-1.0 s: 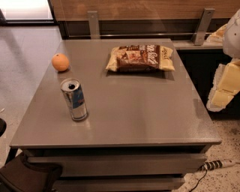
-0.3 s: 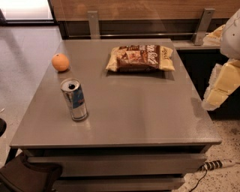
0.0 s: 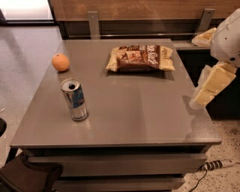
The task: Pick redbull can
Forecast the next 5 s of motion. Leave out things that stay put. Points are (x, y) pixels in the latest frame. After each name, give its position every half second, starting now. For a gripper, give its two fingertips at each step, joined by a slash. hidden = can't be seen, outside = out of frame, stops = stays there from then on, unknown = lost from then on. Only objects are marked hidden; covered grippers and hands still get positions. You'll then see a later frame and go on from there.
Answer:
robot gripper: (193, 105)/(192, 41) (166, 104)/(165, 46) (148, 107)/(147, 53) (137, 113)/(139, 61) (135, 114)/(138, 63) (120, 116)/(129, 65) (107, 116)/(117, 65) (91, 123)/(108, 70) (74, 127)/(96, 75) (67, 119)/(84, 83) (59, 111)/(72, 90)

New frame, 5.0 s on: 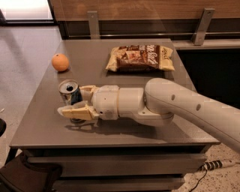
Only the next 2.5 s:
blue and silver Red Bull can: (73, 102) (72, 103) (71, 103) (70, 96) (68, 83) (67, 73)
robot gripper: (59, 111)/(72, 90) (59, 109)/(71, 92) (58, 109)/(71, 92) (57, 102)/(69, 85) (55, 90)/(67, 72) (54, 81)/(67, 62)

